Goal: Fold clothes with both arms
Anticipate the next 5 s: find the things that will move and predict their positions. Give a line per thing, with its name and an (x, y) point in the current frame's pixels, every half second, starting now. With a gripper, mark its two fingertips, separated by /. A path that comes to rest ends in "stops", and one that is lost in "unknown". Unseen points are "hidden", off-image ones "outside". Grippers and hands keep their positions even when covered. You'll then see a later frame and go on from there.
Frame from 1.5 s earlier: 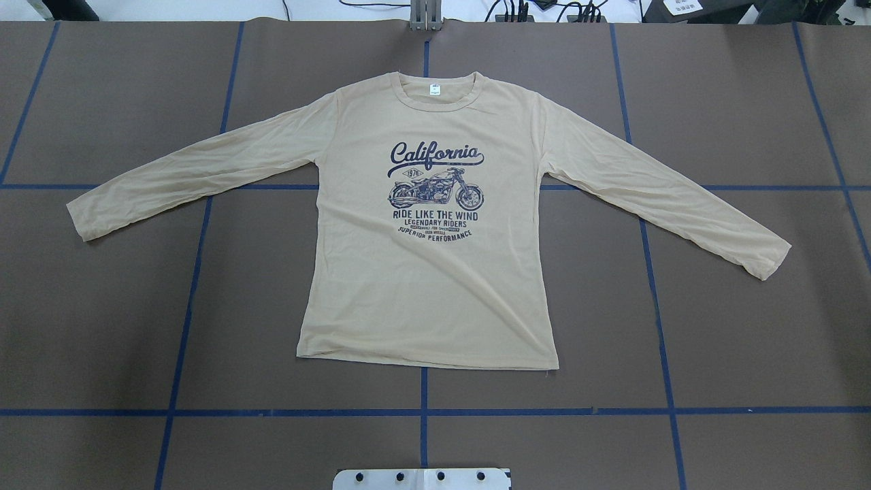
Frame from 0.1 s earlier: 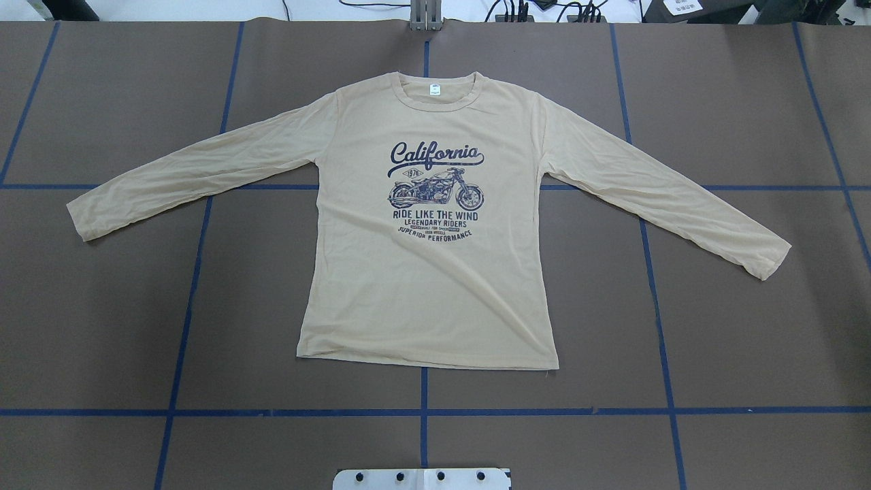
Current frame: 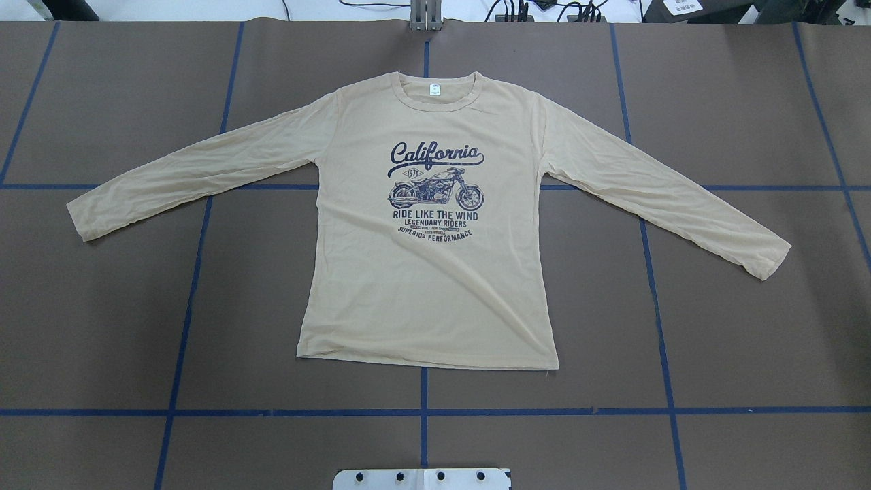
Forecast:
robot's right gripper: outside (865, 186)/outside (792, 213)/(837, 214) (759, 238)/(802, 240) (751, 247)/(793, 249) (754, 253)/(797, 255) (758, 255)/(792, 256) (757, 253)/(781, 254) (763, 252)/(773, 252) (765, 243)/(767, 243) (731, 210)/(733, 210)

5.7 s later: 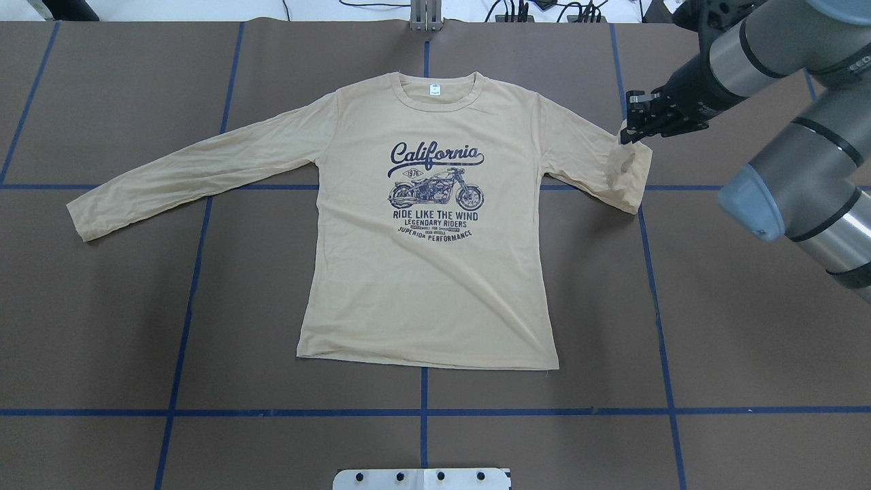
robot's right gripper: (624, 140)/(626, 141) (576, 107)/(577, 107) (534, 72)/(535, 73) (498, 50)/(500, 50) (456, 60)/(458, 61) (419, 88)/(421, 89) (393, 117)/(395, 117) (379, 144)/(381, 144) (367, 153)/(369, 153) (343, 141)/(383, 147) (345, 112)/(397, 125)

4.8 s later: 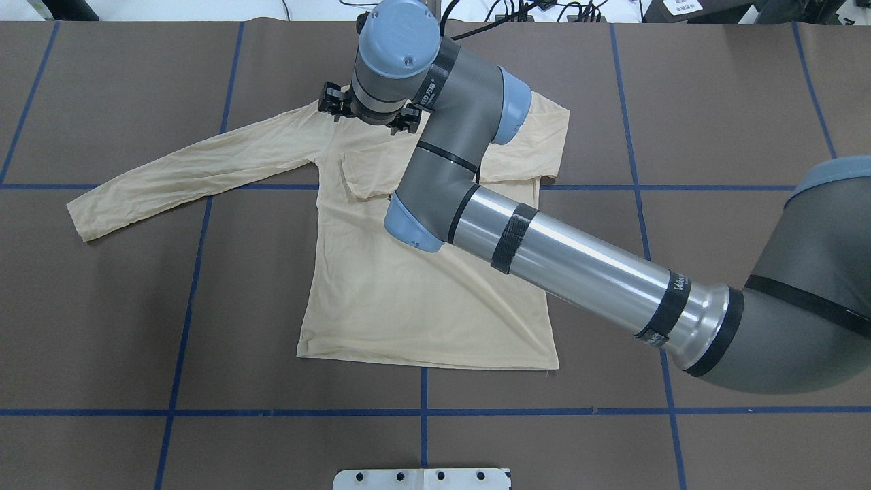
robot's left gripper: outside outside/(34, 161) (37, 198)/(86, 198) (51, 205)/(97, 206) (61, 212)/(105, 214) (64, 214)/(103, 216) (64, 216)/(100, 217) (72, 217)/(96, 218) (86, 216)/(88, 216) (98, 205)/(98, 205) (112, 146)/(113, 146)
robot's right gripper: (340, 119)/(391, 131) (361, 110)/(414, 124) (371, 112)/(424, 126) (380, 111)/(431, 125) (382, 109)/(433, 124) (382, 110)/(434, 124) (382, 109)/(434, 123) (383, 108)/(434, 122) (384, 108)/(436, 122) (417, 112)/(468, 127) (494, 112)/(544, 129)

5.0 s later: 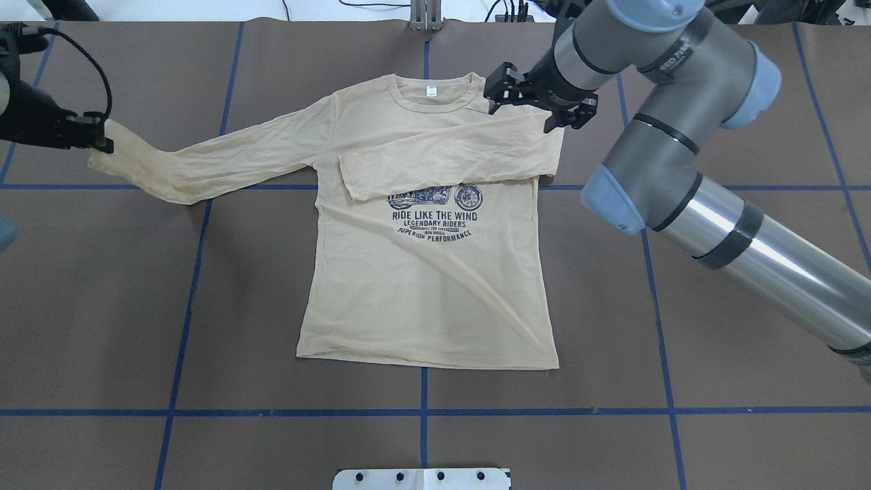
cream long-sleeve shirt: (406, 212) (412, 213) (419, 214) (425, 216) (428, 218) (430, 221) stops
robot's left gripper: (110, 149)/(111, 149) (175, 93)/(175, 93) (244, 65)/(245, 64) (298, 65)/(299, 65) (346, 74)/(347, 73) (378, 83)/(379, 82) (421, 89)/(421, 88) (452, 97)/(452, 96) (469, 114)/(470, 113) (494, 168)/(495, 167) (509, 222)/(509, 221)
robot's right gripper: (489, 112)/(540, 129) (606, 152)/(659, 158) (668, 162)/(721, 163) (675, 161)/(728, 162) (677, 163)/(730, 164) (678, 164)/(731, 165) (678, 163)/(731, 164) (677, 163)/(729, 164) (676, 162)/(728, 163) (676, 163)/(728, 164) (669, 157)/(721, 159)

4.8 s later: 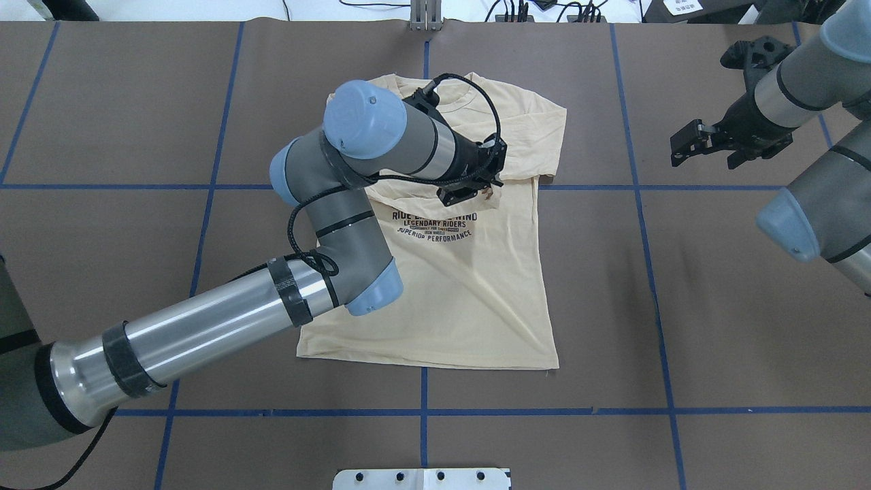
robot's left gripper: (505, 210)/(505, 210) (512, 231)/(512, 230) (493, 245)/(512, 232) (423, 238)/(466, 207) (352, 250)/(395, 225) (309, 253)/(347, 231) (309, 279)/(347, 259) stops
robot's right gripper: (670, 158)/(722, 160) (668, 156)/(720, 158) (667, 156)/(719, 159) (649, 166)/(699, 170) (576, 212)/(623, 225) (530, 268)/(574, 284) (513, 317)/(558, 334) (527, 328)/(572, 345) (527, 333)/(568, 348) (526, 337)/(564, 351) (527, 341)/(553, 351)

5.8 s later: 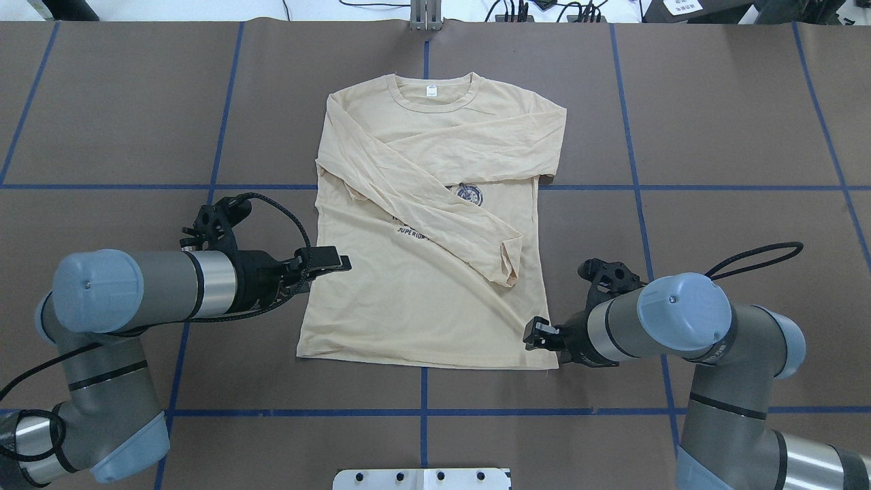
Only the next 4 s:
robot's left gripper: (311, 284)/(348, 263) (311, 284)/(349, 264) (312, 284)/(349, 263) (311, 284)/(349, 264) (312, 287)/(351, 267) (314, 289)/(352, 269) (314, 289)/(352, 269) (310, 296)/(349, 276) (301, 322)/(343, 302)
robot's right gripper: (529, 345)/(561, 357) (529, 347)/(561, 358) (532, 349)/(563, 360) (533, 349)/(563, 360) (530, 350)/(557, 360) (532, 352)/(559, 361) (543, 358)/(547, 359) stops

